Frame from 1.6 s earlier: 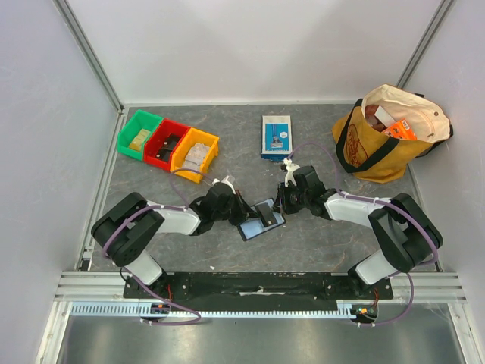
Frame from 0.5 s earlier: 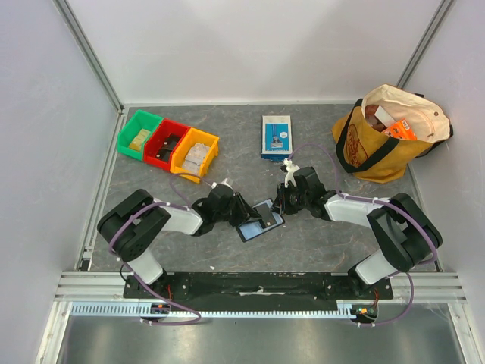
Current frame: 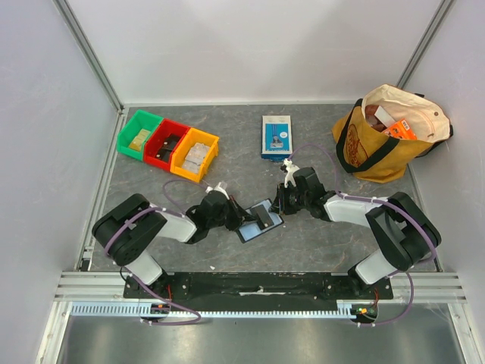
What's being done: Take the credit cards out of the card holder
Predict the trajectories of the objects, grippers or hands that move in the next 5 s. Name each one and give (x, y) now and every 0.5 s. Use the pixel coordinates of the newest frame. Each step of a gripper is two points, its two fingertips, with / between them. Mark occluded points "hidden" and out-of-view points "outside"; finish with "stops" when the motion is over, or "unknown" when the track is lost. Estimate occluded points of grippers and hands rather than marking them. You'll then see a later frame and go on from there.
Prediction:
black credit card: (262, 217) (248, 214) (239, 208) (245, 203) (242, 209) (243, 205) (243, 191) (243, 175) (240, 172) (236, 173) (234, 172)
robot's left gripper: (256, 219)/(256, 219) (244, 225)/(244, 225) (233, 213)/(233, 213) (239, 201)/(239, 201) (236, 210)/(236, 210) (231, 206)/(232, 208) (210, 180)/(225, 189) (218, 183)/(226, 182) (229, 181)/(234, 180) (232, 178)/(234, 177) (231, 176)/(231, 176)
robot's right gripper: (270, 210)/(272, 210) (270, 210)/(272, 210) (268, 210)/(280, 206) (259, 189)/(268, 172) (246, 206)/(247, 194) (247, 205)/(247, 205) (254, 189)/(254, 189) (254, 183)/(254, 183) (251, 178)/(251, 178) (246, 181)/(246, 181) (246, 180)/(247, 181)

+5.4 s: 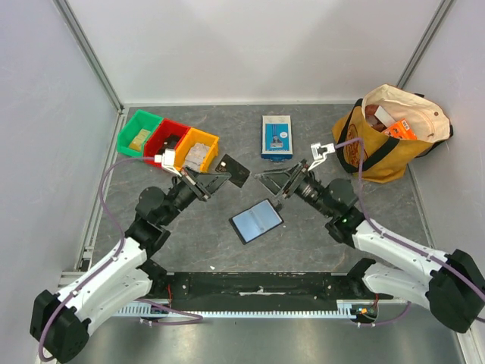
black credit card: (233, 171) (249, 189) (249, 184) (249, 182) (244, 179) (210, 166) (169, 159) (162, 147) stops
robot's left gripper: (230, 174)/(230, 174) (245, 190)/(245, 190) (243, 189)/(244, 190) (243, 186)/(245, 187) (245, 184)/(245, 184) (202, 165)/(202, 165) (168, 162)/(168, 162) (161, 141)/(161, 141) (163, 142)/(163, 142) (164, 151)/(166, 143) (152, 144)/(160, 131)
robot's right gripper: (255, 175)/(262, 172) (252, 185)/(255, 179) (252, 180)/(252, 180) (253, 178)/(253, 178) (253, 178)/(254, 177) (263, 185)/(278, 179) (274, 189)/(293, 181) (277, 191)/(297, 182) (276, 193)/(296, 184) stops

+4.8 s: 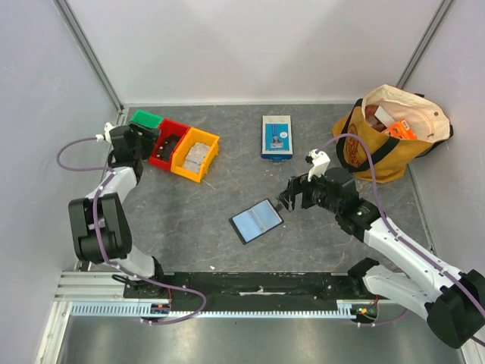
robot's left gripper: (152, 145)/(159, 131) (196, 167)/(208, 160) (233, 212)/(243, 211) (238, 223)/(242, 224) (236, 227)/(241, 228) (238, 227)/(241, 227) (229, 227)/(234, 227) (237, 220)/(242, 219) (238, 226)/(243, 225) stops
robot's right gripper: (278, 196)/(298, 187) (269, 206)/(287, 198) (263, 218)/(278, 211) (268, 220)/(280, 215) (269, 222)/(278, 218) (263, 224)/(267, 222) (248, 237)/(258, 229) (263, 222)/(279, 214) (265, 223)/(279, 217) (268, 223)/(276, 219) (264, 222)/(266, 222)

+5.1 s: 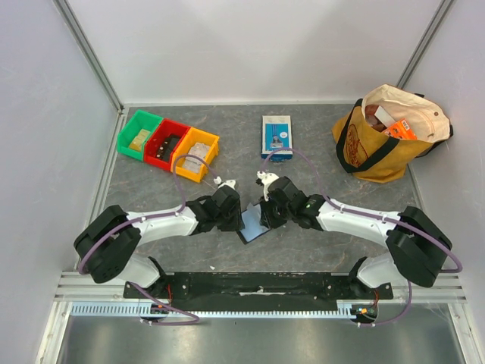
robot's left gripper: (239, 226)/(244, 226) (231, 218)/(236, 218) (238, 224)/(243, 223) (239, 227)/(244, 227) (240, 227)/(244, 227) (240, 227)/(244, 227) (231, 224)/(236, 224) (241, 223)/(245, 223) stops
robot's right gripper: (261, 223)/(263, 222) (252, 238)/(260, 231) (265, 220)/(282, 213) (264, 223)/(277, 217) (265, 225)/(271, 222) (248, 226)/(253, 222) (249, 227)/(255, 223) (257, 221)/(262, 218) (259, 221)/(262, 220) (261, 222)/(263, 222) (266, 220)/(266, 220)

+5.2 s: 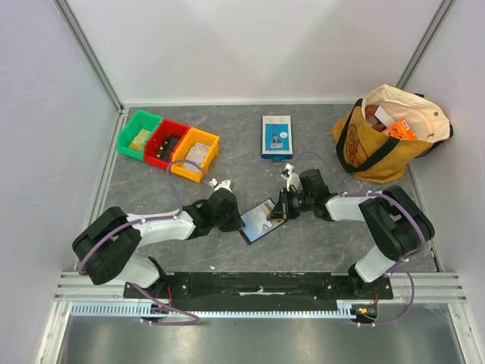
white credit card: (261, 221) (261, 220) (260, 221) (260, 221) (266, 216) (265, 202) (261, 186) (259, 187) (259, 185) (243, 179) (200, 165)
robot's left gripper: (244, 225)/(244, 225) (248, 222)/(250, 222) (251, 227)/(251, 227) (252, 227)/(252, 227) (251, 229)/(251, 229) (243, 222)/(251, 221) (240, 200)/(251, 200) (248, 194)/(253, 194) (255, 192)/(255, 192) (241, 185)/(241, 185) (196, 171)/(196, 171)
robot's right gripper: (268, 218)/(268, 218) (267, 220)/(267, 220) (267, 221)/(267, 221) (266, 222)/(267, 222) (271, 215)/(271, 215) (277, 200)/(277, 200) (271, 187)/(271, 187) (268, 188)/(268, 188) (268, 187)/(268, 187) (267, 191)/(276, 187) (279, 191)/(297, 187)

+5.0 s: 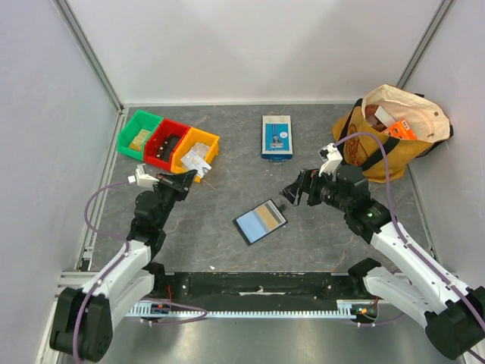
robot's left gripper: (195, 170)/(195, 170) (189, 158)/(189, 158) (191, 158)/(191, 158) (190, 162)/(195, 146) (164, 148)/(183, 141) (167, 189)/(187, 188) (189, 199)/(206, 199) (209, 210)/(232, 214) (204, 208)/(225, 210) (219, 218)/(235, 220) (235, 222)/(246, 222)
robot's right gripper: (280, 191)/(299, 187) (288, 192)/(308, 187) (289, 192)/(311, 187) (291, 193)/(312, 188) (283, 198)/(302, 192) (281, 196)/(296, 184) (266, 216)/(281, 211) (276, 203)/(300, 195) (274, 203)/(296, 196) (270, 214)/(288, 209) (272, 219)/(284, 215)

